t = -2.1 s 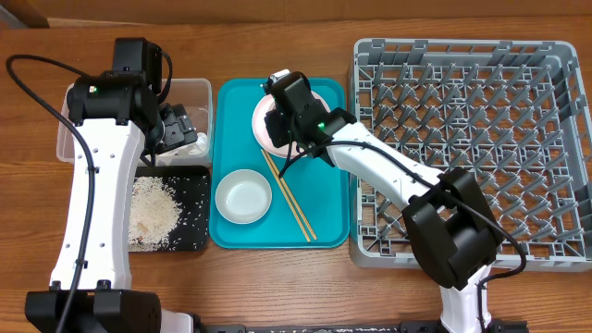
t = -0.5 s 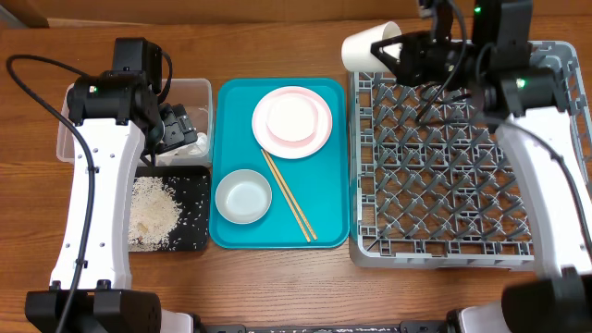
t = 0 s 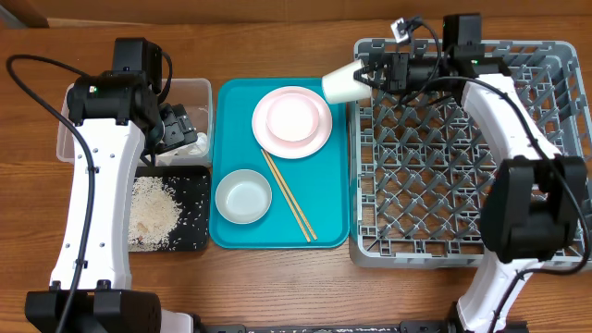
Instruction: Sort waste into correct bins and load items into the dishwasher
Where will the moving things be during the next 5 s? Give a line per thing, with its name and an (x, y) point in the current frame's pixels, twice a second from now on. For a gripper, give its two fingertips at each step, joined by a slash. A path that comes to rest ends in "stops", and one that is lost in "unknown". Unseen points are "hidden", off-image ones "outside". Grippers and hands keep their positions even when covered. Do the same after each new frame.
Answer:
white cup: (347, 83) (366, 88) (363, 82) (362, 85) (370, 89) (373, 84) (372, 76) (372, 74) stops
robot's right gripper: (356, 77)/(356, 77) (377, 83)/(377, 83) (373, 80)/(373, 80) (373, 91)/(373, 91) (381, 103)/(381, 103) (408, 114)/(410, 117) (429, 98)/(432, 99) (334, 74)/(358, 83) (340, 76)/(359, 88) (345, 62)/(361, 74) (358, 72)/(358, 73)

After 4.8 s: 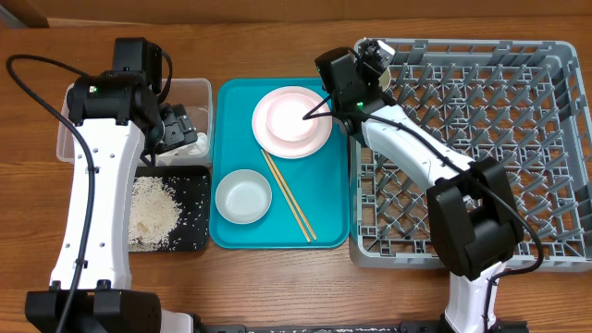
white cup: (372, 74) (383, 70) (385, 56) (362, 78) (367, 96) (393, 104) (403, 107) (401, 107) (402, 108) (403, 109) (406, 114)
robot's right gripper: (351, 70)/(361, 78) (368, 69)/(368, 69) (374, 64)/(375, 64) (361, 86)/(361, 86) (365, 105)/(366, 105) (401, 120)/(401, 120) (400, 122)/(400, 122) (394, 121)/(395, 121) (384, 98)/(386, 98) (386, 83)/(393, 83) (410, 104)/(410, 104)

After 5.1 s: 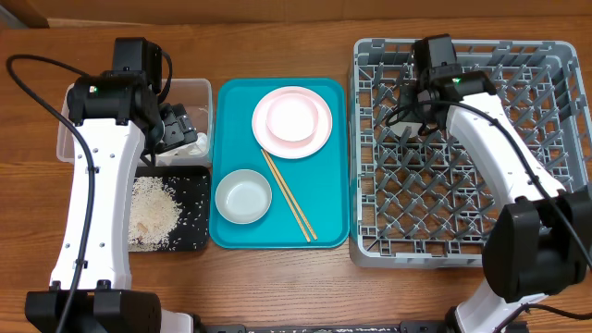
robot's right gripper: (415, 110)/(415, 110) (415, 116)/(418, 116) (413, 94)/(414, 94) (403, 110)/(405, 110) (408, 109)/(409, 110) (386, 105)/(393, 106) (308, 124)/(319, 121) (268, 135)/(283, 129) (264, 132)/(279, 125) (271, 139)/(283, 132) (278, 142)/(285, 139)

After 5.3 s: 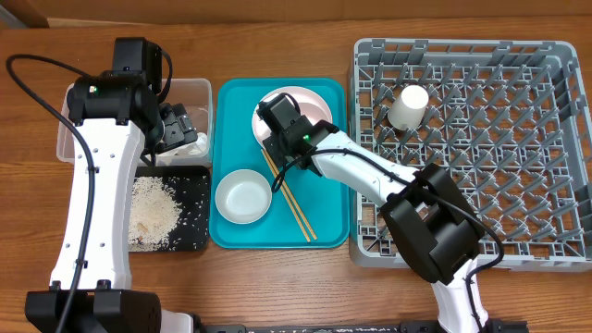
pink bowl: (296, 117) (346, 78) (396, 85) (403, 112) (395, 122) (386, 129) (375, 125) (376, 133) (384, 144) stops
robot's right gripper: (282, 140)/(282, 140) (300, 78)/(300, 78) (400, 82)/(400, 82) (406, 114)/(406, 114) (401, 115)/(401, 115) (384, 111)/(384, 111) (378, 106)/(378, 107) (380, 117)/(380, 117) (416, 115)/(417, 126) (444, 127)/(447, 139) (326, 161)/(339, 158)

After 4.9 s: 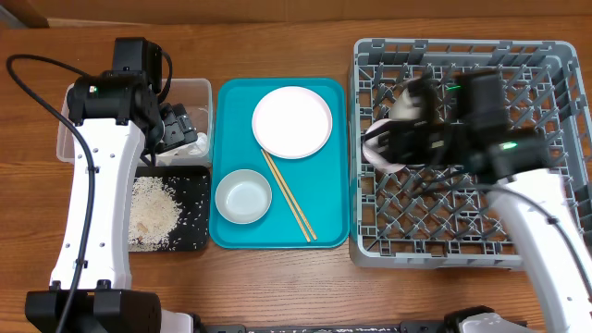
pale pink plate: (292, 122) (292, 122) (292, 122) (292, 122) (292, 122) (292, 122) (292, 122) (292, 122) (297, 119) (302, 115) (302, 115)
robot's right gripper: (356, 145)/(368, 145) (276, 205)/(291, 198) (292, 201)/(300, 198) (294, 201)/(298, 200) (294, 201)/(298, 199) (297, 205)/(304, 203) (297, 206)/(305, 203) (301, 208)/(309, 204) (304, 206)/(309, 204) (305, 202)/(305, 202) (294, 181)/(301, 178)

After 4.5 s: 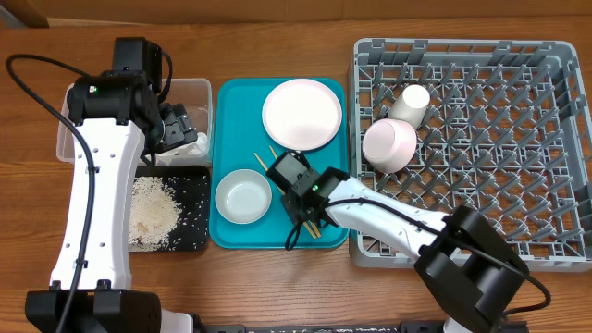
robot's right gripper: (304, 201)/(304, 201) (292, 182)/(302, 178) (285, 192)/(296, 187) (286, 194)/(298, 189) (287, 194)/(299, 189) (284, 190)/(299, 183) (288, 191)/(303, 185) (291, 194)/(305, 188) stops

